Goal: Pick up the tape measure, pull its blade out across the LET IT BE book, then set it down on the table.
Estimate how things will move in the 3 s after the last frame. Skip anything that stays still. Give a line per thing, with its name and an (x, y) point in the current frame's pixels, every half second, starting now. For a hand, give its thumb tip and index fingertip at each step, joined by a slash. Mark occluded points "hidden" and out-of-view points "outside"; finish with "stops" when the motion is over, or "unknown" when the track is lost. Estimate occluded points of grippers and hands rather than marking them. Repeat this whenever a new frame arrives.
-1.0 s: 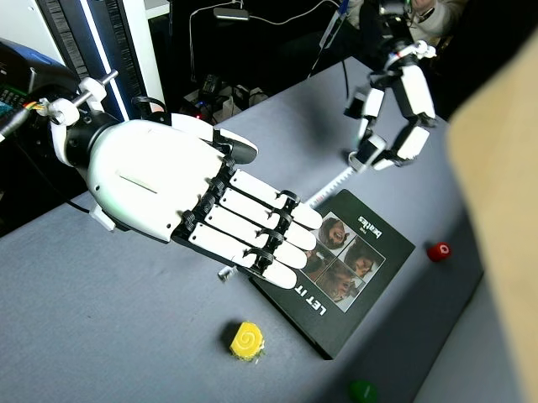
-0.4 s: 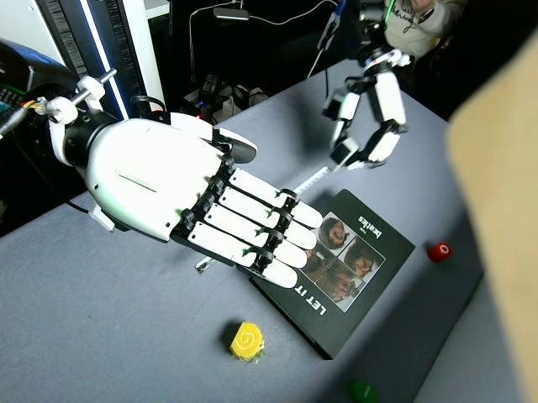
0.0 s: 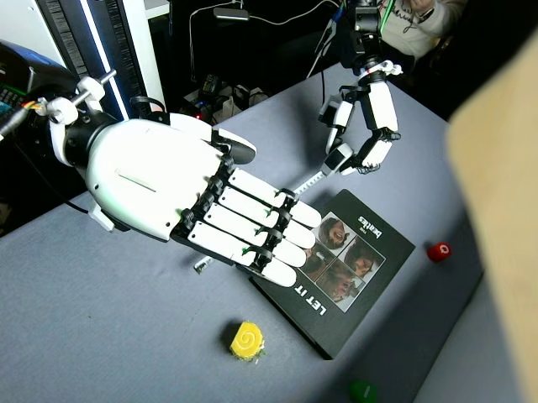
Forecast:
tape measure: (276, 209) (277, 212) (282, 218) (280, 223) stops
left robot hand: (253, 154)/(319, 221) (253, 154)/(319, 220) (252, 155)/(318, 220) (252, 155)/(317, 220) (249, 138)/(316, 199) (243, 132)/(289, 183) (238, 151)/(248, 186)
right robot hand: (329, 152)/(343, 171) (330, 156)/(344, 176) (329, 158)/(345, 179) (334, 156)/(364, 187) (359, 155)/(399, 191) (346, 150)/(394, 182) (320, 143)/(373, 161)

